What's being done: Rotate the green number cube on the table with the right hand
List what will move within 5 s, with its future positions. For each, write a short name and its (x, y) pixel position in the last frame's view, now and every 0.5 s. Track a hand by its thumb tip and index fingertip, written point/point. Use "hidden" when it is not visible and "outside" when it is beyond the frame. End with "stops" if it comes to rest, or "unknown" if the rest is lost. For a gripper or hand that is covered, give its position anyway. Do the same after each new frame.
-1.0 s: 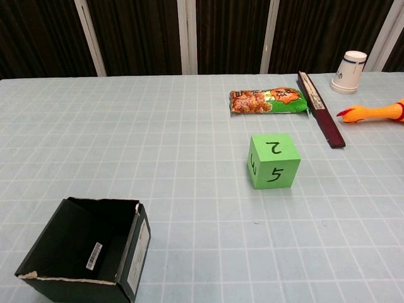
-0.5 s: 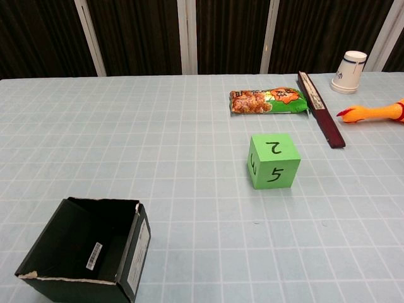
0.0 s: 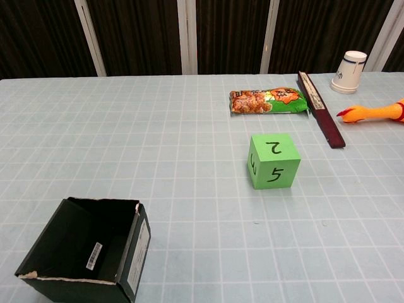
green number cube: (273, 161) (273, 161) (273, 161) (273, 161) (273, 161) (272, 161) (267, 158) (256, 157) (251, 157) (244, 160) (237, 169)
right robot hand: outside outside (403, 150)/(348, 138) (398, 143)/(328, 135) (381, 143)/(308, 138) (361, 147)/(292, 142) (349, 141)/(283, 138) (326, 136)/(263, 133) (309, 133)/(249, 131) (288, 134)/(230, 136) (278, 145)/(215, 151)

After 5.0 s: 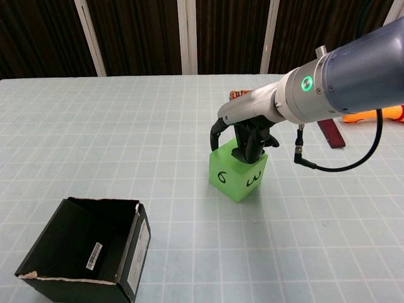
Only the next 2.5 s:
green number cube: (237, 169) (235, 174) (242, 176) (246, 179) stops
right robot hand: (278, 145)/(215, 151) (279, 150)/(211, 160) (290, 155)/(219, 167) (296, 162)/(222, 175) (280, 124)/(226, 113) outside

